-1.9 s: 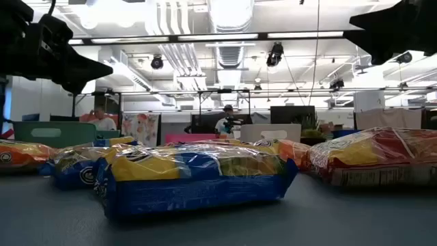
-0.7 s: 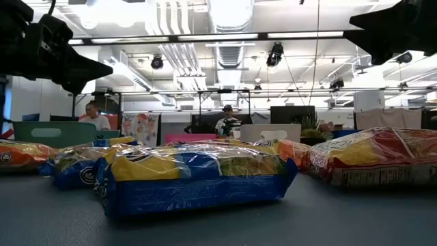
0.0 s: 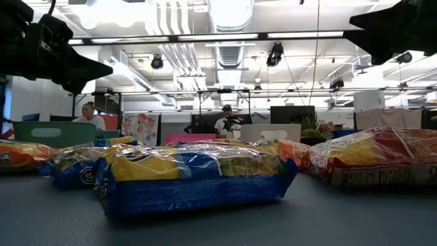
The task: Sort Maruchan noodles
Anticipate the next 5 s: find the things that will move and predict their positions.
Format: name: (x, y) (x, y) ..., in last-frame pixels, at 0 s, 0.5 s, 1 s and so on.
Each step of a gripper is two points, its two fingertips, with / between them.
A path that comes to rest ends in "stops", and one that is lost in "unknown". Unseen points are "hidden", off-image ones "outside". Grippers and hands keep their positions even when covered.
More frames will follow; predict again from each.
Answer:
robot's left gripper: (112, 72)/(112, 72) (113, 70)/(113, 70) (112, 36)/(112, 36) (116, 46)/(116, 46) (126, 43)/(126, 43) (140, 40)/(140, 40) (160, 43)/(160, 43) (155, 65)/(155, 65) (169, 73)/(169, 73) (225, 84)/(225, 84) (236, 78)/(236, 78)
robot's right gripper: (343, 35)/(338, 44) (343, 35)/(338, 44) (343, 9)/(337, 30) (314, 21)/(320, 34) (294, 34)/(304, 44) (264, 39)/(275, 48) (250, 67)/(261, 76) (263, 82)/(273, 93) (314, 110)/(330, 118) (342, 130)/(354, 127) (305, 102)/(317, 101)

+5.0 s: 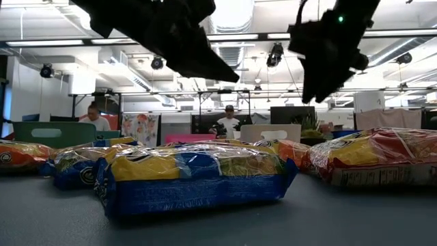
orange noodle packet: (279, 154) (279, 154) (279, 154) (279, 154) (285, 153) (288, 151) (288, 151) (287, 147) (283, 143) (279, 139) (274, 135)
robot's left gripper: (236, 78)/(236, 78) (257, 79)/(257, 79) (260, 117)/(260, 117) (264, 130)/(264, 130) (259, 146)/(259, 146) (256, 151)/(256, 151) (254, 154)/(254, 154) (253, 155)/(253, 155) (253, 155)/(253, 155) (249, 142)/(249, 142) (232, 82)/(232, 82)
robot's right gripper: (305, 102)/(317, 101) (280, 88)/(294, 94) (270, 83)/(283, 87) (284, 96)/(296, 100) (308, 102)/(320, 110) (306, 120)/(323, 134) (284, 136)/(304, 153) (267, 133)/(282, 148) (269, 134)/(278, 143) (269, 130)/(275, 138) (265, 120)/(271, 128)

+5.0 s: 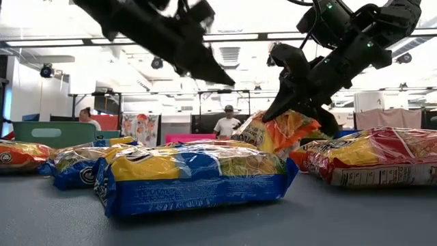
orange noodle packet: (274, 135) (257, 90) (257, 75) (263, 105) (260, 125) (258, 130) (253, 132) stops
robot's left gripper: (232, 82)/(232, 82) (197, 43)/(197, 43) (175, 41)/(175, 41) (171, 51)/(171, 51) (167, 58)/(167, 58) (167, 58)/(167, 58) (168, 57)/(168, 57) (168, 57)/(168, 57) (168, 57)/(168, 57) (169, 60)/(169, 60) (174, 74)/(174, 74)
robot's right gripper: (265, 120)/(271, 128) (250, 65)/(254, 75) (252, 67)/(258, 72) (257, 103)/(265, 104) (249, 127)/(256, 127) (246, 135)/(257, 134) (234, 126)/(247, 127) (232, 125)/(245, 125) (224, 104)/(236, 106) (215, 73)/(226, 78) (218, 70)/(227, 82)

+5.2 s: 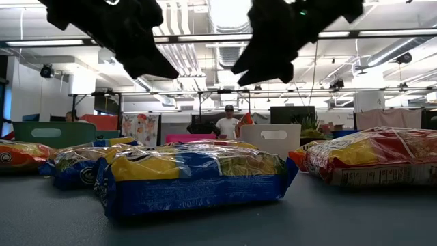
blue noodle packet: (109, 150) (109, 150) (109, 150) (109, 150) (109, 150) (109, 150) (110, 151) (112, 152) (135, 151) (141, 150) (141, 150)
robot's left gripper: (177, 77)/(177, 77) (180, 88)/(180, 88) (183, 39)/(183, 39) (198, 43)/(198, 43) (140, 112)/(139, 111) (130, 123)/(127, 128) (123, 144)/(121, 151) (131, 147)/(131, 147) (168, 110)/(168, 110) (159, 116)/(159, 116) (169, 115)/(171, 116)
robot's right gripper: (234, 73)/(239, 83) (265, 39)/(263, 48) (281, 28)/(276, 37) stops

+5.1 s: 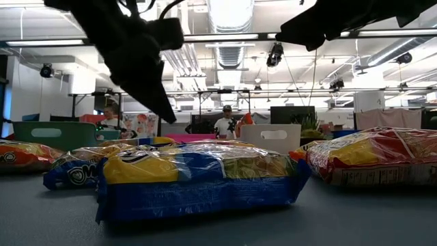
blue noodle packet: (141, 150) (141, 151) (142, 152) (148, 151) (156, 150) (158, 150) (155, 151) (153, 152) (158, 150) (169, 112) (175, 116)
robot's left gripper: (171, 120)/(173, 121) (167, 142)/(170, 144) (163, 149)/(163, 149) (177, 117)/(177, 117) (182, 88)/(182, 88) (174, 121)/(180, 124) (166, 144)/(169, 160) (159, 146)/(163, 158) (168, 143)/(168, 143) (179, 88)/(179, 88) (185, 54)/(185, 54)

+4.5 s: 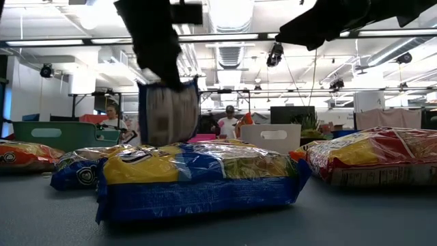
blue noodle packet: (169, 112) (175, 116) (180, 120) hidden hidden hidden hidden hidden hidden hidden hidden
robot's left gripper: (179, 88)/(179, 88) (185, 54)/(185, 54) (182, 82)/(182, 82) (183, 90)/(183, 90) (195, 86)/(195, 86) (198, 92)/(198, 92) (198, 96)/(199, 95) (183, 88)/(179, 84) (167, 110)/(161, 106) (176, 123)/(175, 117) (175, 135)/(185, 116)
robot's right gripper: (279, 31)/(275, 38) (279, 32)/(275, 39) (278, 39)/(276, 44) (279, 41)/(276, 45) (278, 40)/(276, 45) (278, 40)/(276, 46) (275, 41)/(276, 47) (273, 40)/(275, 56) (260, 48)/(265, 74) (257, 132)/(270, 145) (243, 121)/(254, 131)

